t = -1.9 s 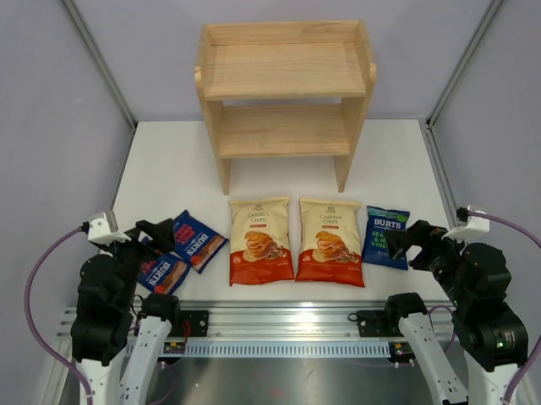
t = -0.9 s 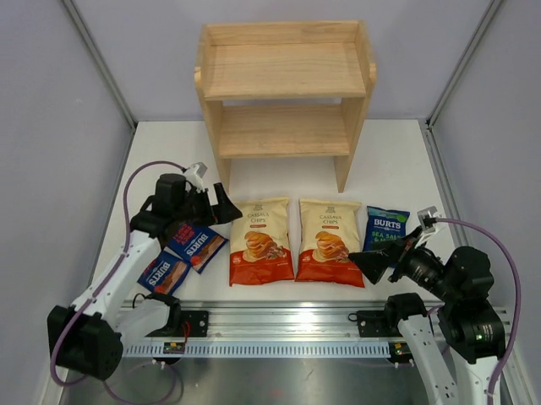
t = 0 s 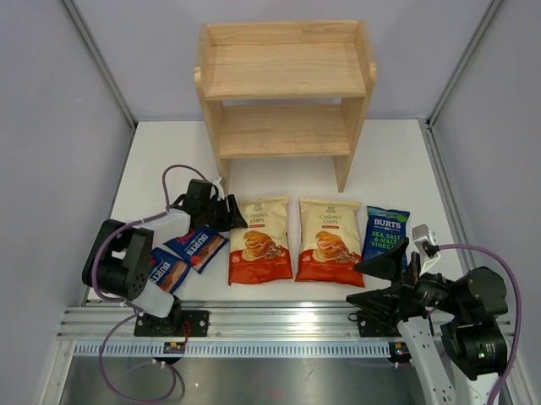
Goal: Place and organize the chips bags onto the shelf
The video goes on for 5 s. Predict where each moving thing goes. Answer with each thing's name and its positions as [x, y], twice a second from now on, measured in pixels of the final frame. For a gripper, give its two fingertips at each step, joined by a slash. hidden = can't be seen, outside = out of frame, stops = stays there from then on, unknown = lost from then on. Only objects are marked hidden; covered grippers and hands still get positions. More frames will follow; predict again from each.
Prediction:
cream and red cassava chips bag: [260, 241] [265, 243] [266, 231] [268, 220] [276, 213] [281, 217] [283, 218] [286, 222] [291, 221] [298, 189] [296, 163]
robot's left gripper: [234, 228]/[247, 225] [244, 230]/[244, 230] [241, 214]/[241, 214] [240, 206]/[240, 206] [250, 199]/[250, 199] [253, 200]/[253, 200] [256, 206]/[256, 206] [254, 217]/[254, 218] [247, 218]/[254, 228] [229, 223]/[242, 225] [213, 224]/[230, 228]
robot's right gripper: [349, 295]/[354, 266] [345, 277]/[352, 255] [332, 247]/[337, 251] [331, 238]/[332, 246] [289, 261]/[296, 262] [290, 237]/[297, 238] [297, 227]/[300, 226] [301, 226]/[301, 225] [302, 222]/[303, 222] [298, 192]/[299, 192] [301, 150]/[301, 150]

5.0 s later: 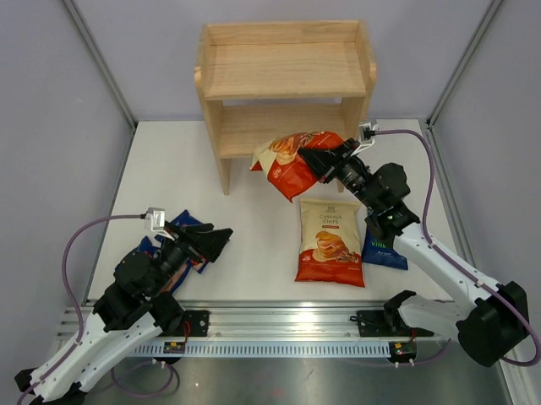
cream and red cassava chips bag: [296, 161] [296, 150] [305, 144] [308, 143] [307, 139] [305, 126] [309, 122] [312, 128] [315, 127] [316, 122] [317, 122]
robot's left gripper: [212, 224]/[230, 229] [204, 228]/[224, 235] [199, 230]/[220, 238] [189, 235]/[211, 239] [189, 240]/[211, 242] [184, 241]/[206, 242] stops
robot's right gripper: [301, 149]/[301, 149] [302, 139]/[302, 139] [313, 138]/[313, 138] [315, 151]/[319, 155] [315, 151]/[316, 153] [310, 141]/[312, 143] [316, 135]/[320, 144] [324, 147]/[327, 153] [328, 148]/[329, 151] [331, 140]/[335, 151] [335, 153]/[350, 172]

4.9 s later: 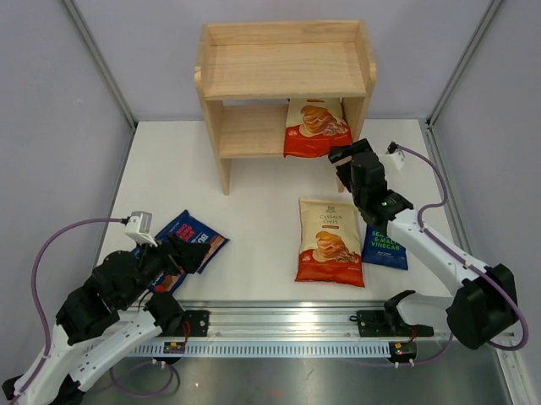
cream and red cassava chips bag: [330, 242] [330, 242] [330, 242] [330, 242] [330, 242] [321, 240] [319, 238] [324, 236] [332, 235] [345, 216] [348, 210]
robot's left gripper: [184, 243]/[208, 244] [177, 242]/[203, 244] [172, 239]/[199, 241] [175, 240]/[202, 243] [180, 241]/[206, 246] [184, 242]/[210, 249] [186, 244]/[210, 249] [190, 244]/[214, 247] [211, 244]/[233, 241] [257, 241]/[269, 229] [300, 230]/[315, 217]
robot's right gripper: [334, 148]/[346, 168] [345, 186]/[369, 196] [337, 228]/[361, 236] [333, 234]/[357, 242] [340, 221]/[364, 230] [332, 224]/[342, 228] [333, 232]/[333, 232] [347, 227]/[347, 227] [356, 229]/[356, 229] [369, 213]/[369, 213] [375, 207]/[375, 207]

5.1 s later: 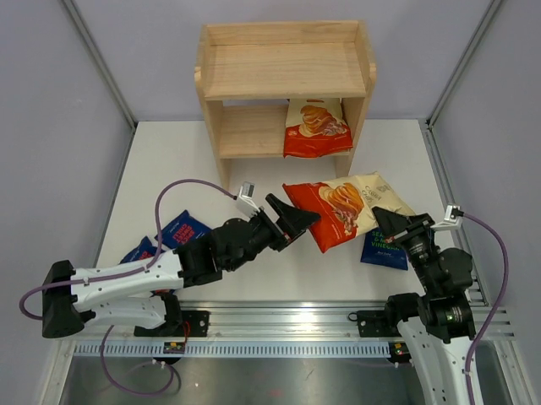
cream and red cassava chips bag: [349, 209] [351, 215] [338, 216] [274, 205] [234, 173] [241, 156] [248, 141] [253, 126] [259, 119] [257, 118] [252, 118]
robot's left gripper: [304, 228]/[318, 214] [315, 222]/[327, 210] [313, 222]/[315, 220] [255, 208]/[255, 207] [217, 177]/[218, 176] [229, 162]/[230, 161] [237, 144]/[238, 144] [249, 130]/[250, 129] [255, 123]/[256, 122] [253, 121]/[254, 121] [237, 118]/[238, 117]
robot's right gripper: [375, 208]/[375, 208] [373, 211]/[373, 211] [374, 218]/[379, 217] [383, 222]/[396, 220] [382, 222]/[395, 220] [384, 222]/[397, 220] [381, 220]/[394, 218] [380, 226]/[390, 222] [377, 234]/[386, 227] [370, 230]/[380, 223] [363, 225]/[373, 219]

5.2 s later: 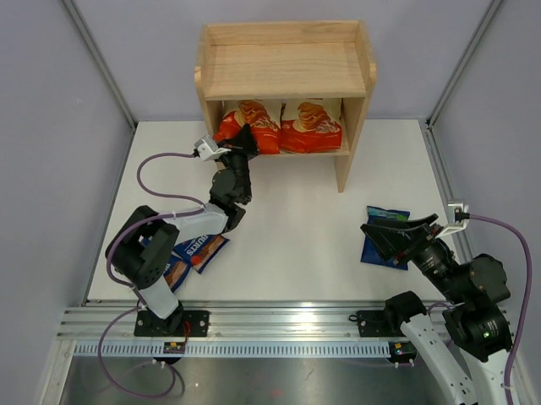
cream and red cassava chips bag: [249, 118] [254, 122] [258, 125] [256, 122] [252, 118] [250, 116] [253, 116] stops
robot's left gripper: [244, 124]/[245, 123] [258, 132]/[259, 131] [254, 134]/[254, 134] [253, 126]/[254, 126] [243, 135]/[253, 126] [239, 141]/[251, 128] [246, 141]/[252, 135] [251, 135]/[253, 133] [249, 139]/[254, 135] [242, 147]/[259, 134] [238, 151]/[252, 141]

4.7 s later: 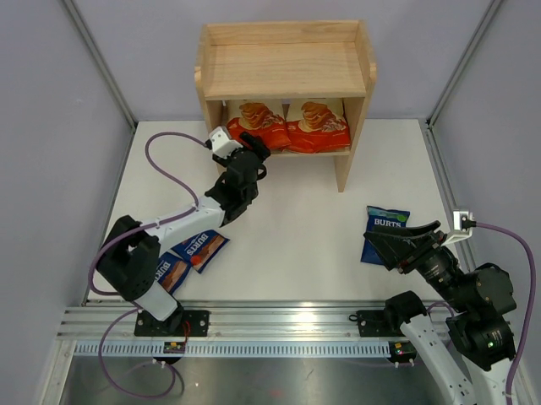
robot's left gripper: [240, 149]/[257, 137] [236, 152]/[249, 142] [227, 161]/[250, 144] [214, 168]/[238, 150] [174, 214]/[198, 194] [163, 248]/[180, 224] [170, 250]/[183, 231] [175, 250]/[182, 239] [182, 243]/[183, 241] [170, 247]/[177, 236] [165, 242]/[174, 228]
robot's right gripper: [367, 231]/[374, 225] [367, 231]/[374, 225] [367, 231]/[375, 225] [356, 226]/[367, 221] [339, 241]/[353, 232] [333, 251]/[343, 240] [334, 250]/[342, 239] [334, 249]/[342, 238] [330, 245]/[339, 236] stops

